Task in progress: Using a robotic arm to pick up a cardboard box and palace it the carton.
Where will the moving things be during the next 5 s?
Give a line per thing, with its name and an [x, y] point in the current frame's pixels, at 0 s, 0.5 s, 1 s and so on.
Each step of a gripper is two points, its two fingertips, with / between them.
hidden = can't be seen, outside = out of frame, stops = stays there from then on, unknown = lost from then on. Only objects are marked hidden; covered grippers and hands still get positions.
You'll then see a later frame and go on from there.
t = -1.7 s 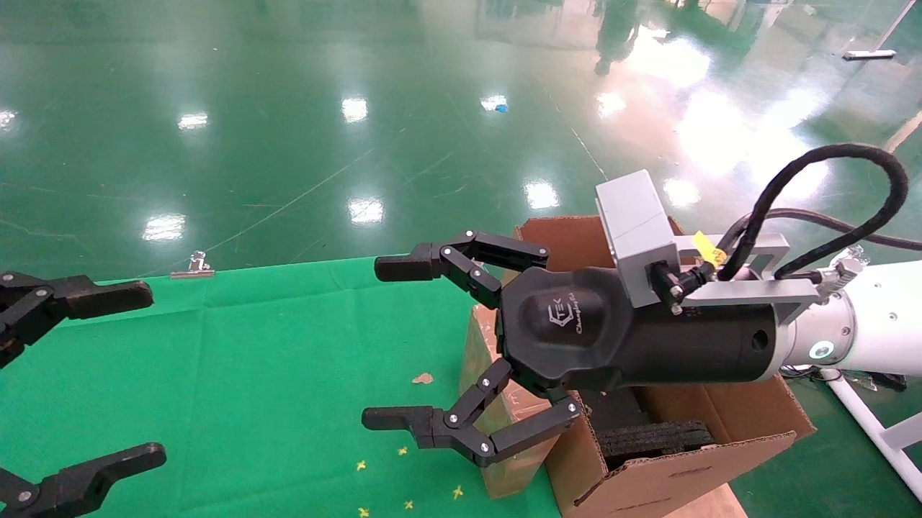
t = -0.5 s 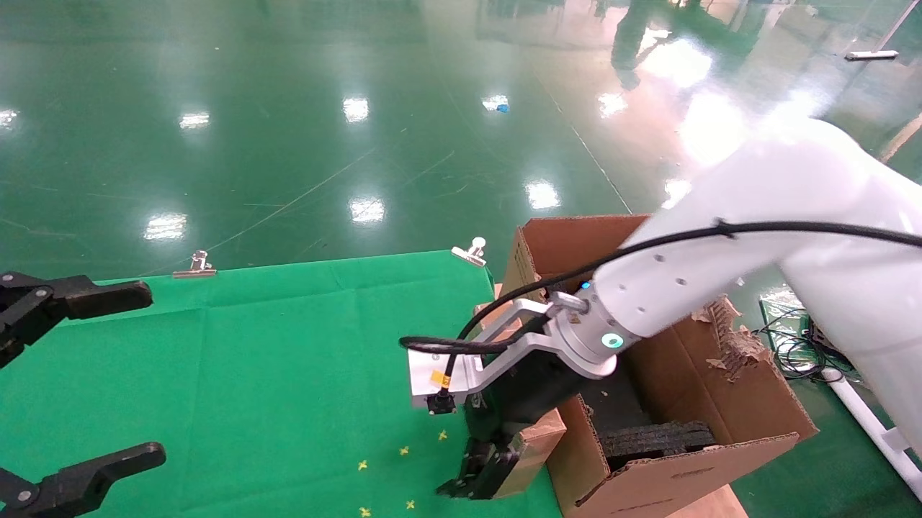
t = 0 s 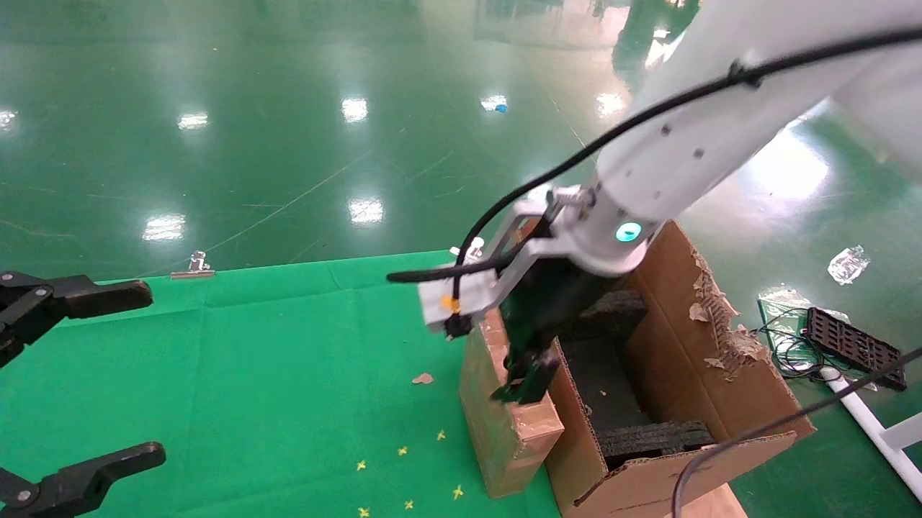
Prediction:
small brown cardboard box: [509, 399] [509, 399] [509, 399] [509, 399] [509, 399] [510, 399] [506, 354] [492, 242] [599, 195] [700, 263] [707, 320]
robot's left gripper: outside/[33, 364] outside/[33, 364] outside/[33, 364] outside/[33, 364] outside/[33, 364] outside/[37, 366] [63, 490]/[57, 381] [78, 451]/[75, 406] [80, 432]/[80, 422] [80, 432]/[80, 422] [79, 450]/[75, 407]
robot's right gripper: [485, 417]/[466, 348] [527, 408]/[506, 342] [533, 402]/[522, 336] [493, 377]/[525, 330] [486, 396]/[527, 359] [490, 417]/[529, 382] [501, 424]/[529, 399] [491, 330]/[502, 321] [608, 200]/[617, 196] [704, 289]/[714, 287] [717, 338]/[727, 337]

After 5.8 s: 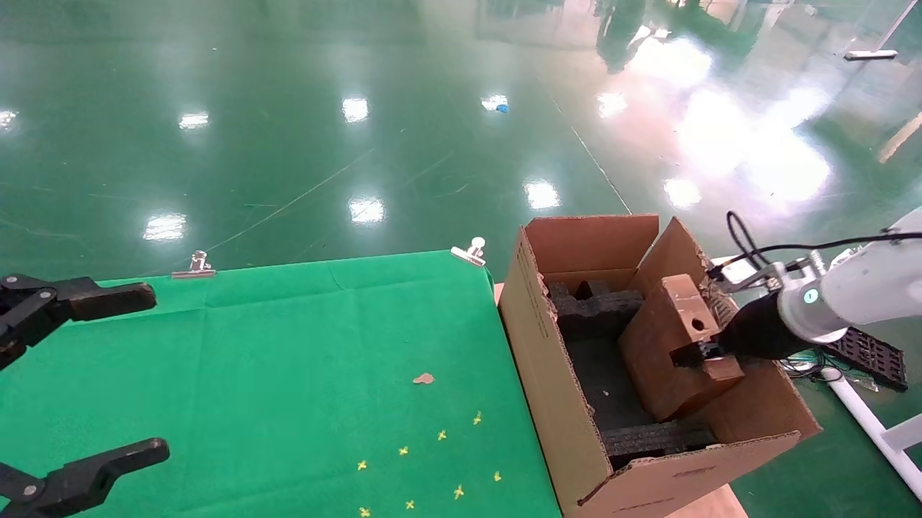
small brown cardboard box: [678, 348] [673, 352] [668, 357] [659, 365] [646, 374] stops
robot's left gripper: [50, 511]/[44, 371] outside/[33, 364] stops
robot's right gripper: [689, 362]/[697, 360] [673, 374]/[681, 371] [673, 373]/[686, 370] [664, 368]/[692, 361] [653, 296]/[692, 284] [663, 183]/[709, 163] [627, 194]/[669, 172] [506, 254]/[536, 226] [424, 302]/[447, 258] [385, 353]/[399, 277] [385, 426]/[388, 305]

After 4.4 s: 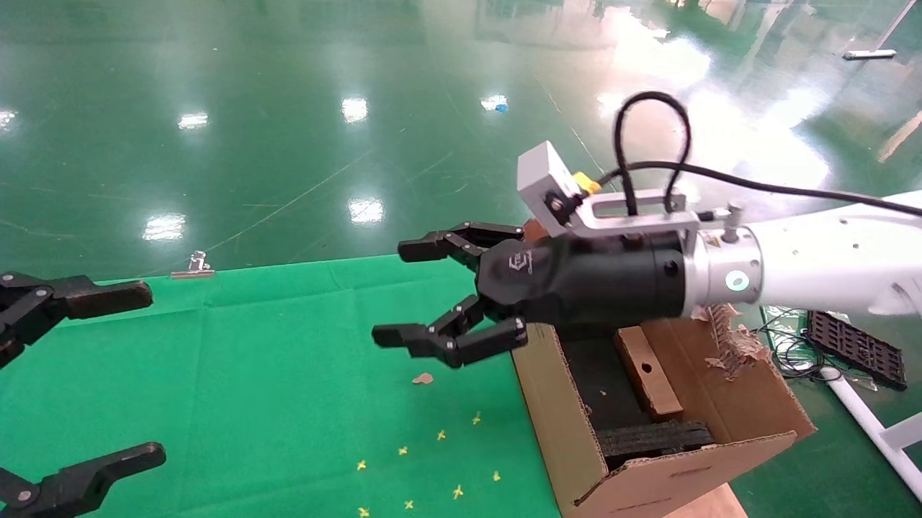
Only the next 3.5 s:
robot's right gripper: [389, 340]/[405, 273] [383, 414]/[388, 301] [386, 430]/[389, 307] [385, 423]/[389, 304] stops

